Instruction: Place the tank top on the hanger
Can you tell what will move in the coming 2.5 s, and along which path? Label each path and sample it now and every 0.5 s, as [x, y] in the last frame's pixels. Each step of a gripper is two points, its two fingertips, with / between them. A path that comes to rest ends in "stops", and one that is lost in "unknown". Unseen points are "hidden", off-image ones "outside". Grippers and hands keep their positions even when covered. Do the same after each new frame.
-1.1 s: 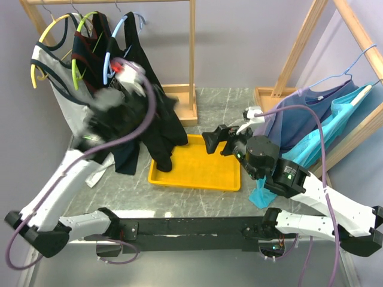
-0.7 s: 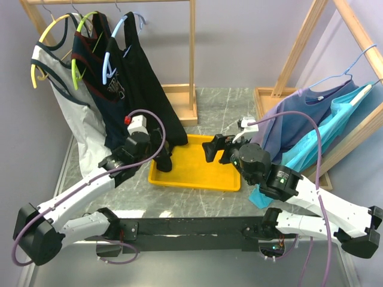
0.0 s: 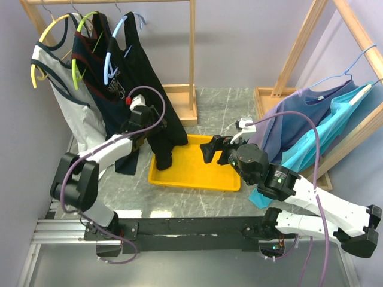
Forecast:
black tank top: [150, 100] [143, 83] [136, 70] [133, 75] stops
light blue plastic hanger: [121, 45] [116, 43] [112, 42] [116, 43] stops
robot's left gripper: [156, 126]/[165, 121] [158, 84]/[158, 84] [151, 74]/[158, 70] [162, 115]/[178, 108] [168, 148]/[186, 148] unknown
robot's right gripper: [201, 144]/[222, 142] [200, 142]/[221, 139] [198, 139]/[219, 136] [195, 145]/[216, 141] [200, 158]/[220, 153] unknown

